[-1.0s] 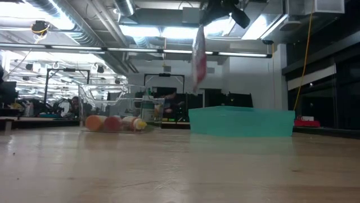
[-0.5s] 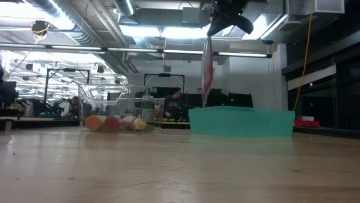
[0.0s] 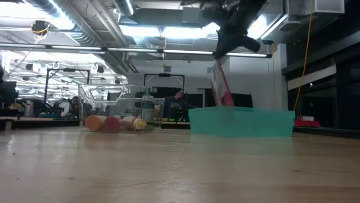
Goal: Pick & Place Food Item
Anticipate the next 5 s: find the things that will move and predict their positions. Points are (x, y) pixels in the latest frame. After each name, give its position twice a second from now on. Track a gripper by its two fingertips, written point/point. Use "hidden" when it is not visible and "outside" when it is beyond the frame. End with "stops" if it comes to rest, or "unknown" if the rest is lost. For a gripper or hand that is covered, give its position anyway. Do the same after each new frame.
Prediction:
red and clear plastic food packet: (222, 90) (225, 97) (229, 103) (232, 109) hidden hidden hidden hidden hidden hidden hidden
robot's right gripper: (216, 55)/(216, 55) (216, 75)/(216, 75) (227, 74)/(227, 74) (231, 92)/(231, 92) (225, 86)/(235, 91) outside outside outside outside outside outside

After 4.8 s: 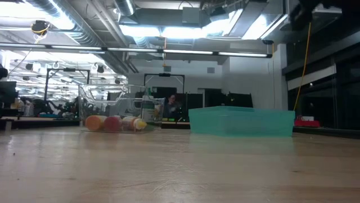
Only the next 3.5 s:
robot's left gripper: outside outside (99, 44)/(94, 35) (99, 54)/(95, 46) (100, 59)/(95, 53) stops
robot's right gripper: outside outside/(290, 6) (300, 27)/(291, 39) (311, 43)/(297, 56) stops

